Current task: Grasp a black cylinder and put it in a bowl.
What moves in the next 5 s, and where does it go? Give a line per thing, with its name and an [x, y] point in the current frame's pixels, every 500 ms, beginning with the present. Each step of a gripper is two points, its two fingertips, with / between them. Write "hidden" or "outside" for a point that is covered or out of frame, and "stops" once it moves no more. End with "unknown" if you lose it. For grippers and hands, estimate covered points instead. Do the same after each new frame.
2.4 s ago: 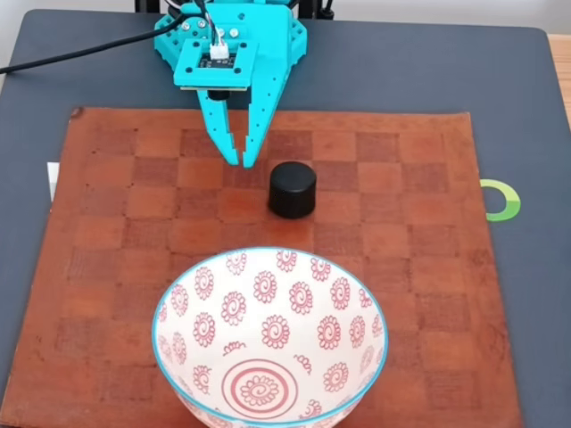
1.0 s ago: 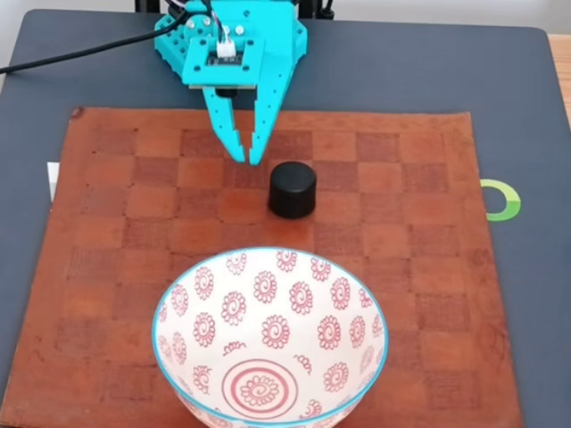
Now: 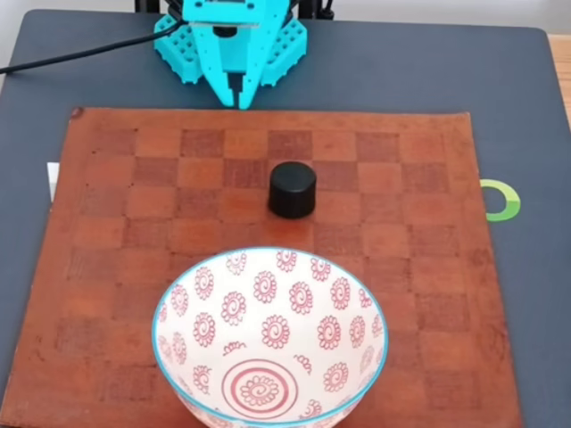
black cylinder: [293, 190] [293, 190] [293, 190] [293, 190] [293, 190] [293, 190] [293, 190] [294, 189] [280, 178] [255, 160] [230, 141]
turquoise gripper: [228, 105]/[244, 108] [221, 95]/[237, 98] [242, 133]/[268, 131] [252, 159]/[298, 153] [259, 179]/[327, 170] [258, 196]/[331, 184] [262, 198]/[324, 187] [267, 197]/[322, 187] [252, 186]/[306, 177] [226, 167]/[281, 160] [200, 148]/[256, 142]

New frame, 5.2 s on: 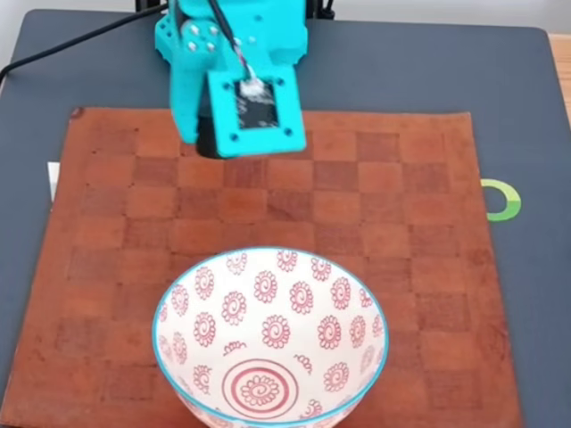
black cylinder: [220, 134] [210, 131] [223, 190] [245, 272] [247, 370] [259, 386] stops
turquoise gripper: [189, 141]/[246, 136] [176, 143]/[241, 139] [187, 204]/[253, 199] [209, 282]/[276, 274] [236, 289]/[285, 284] [233, 244]/[254, 244] [214, 153]/[231, 157] [217, 86]/[233, 89] [221, 75]/[237, 78] [223, 89]/[238, 92] [232, 113]/[247, 115]

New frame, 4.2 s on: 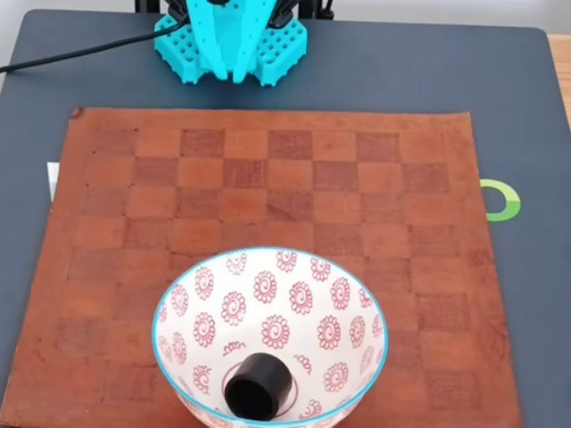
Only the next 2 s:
turquoise gripper: [222, 78]/[237, 82] [223, 95]/[238, 98] [238, 125]/[252, 127] [246, 149]/[260, 150] [244, 163]/[259, 165]

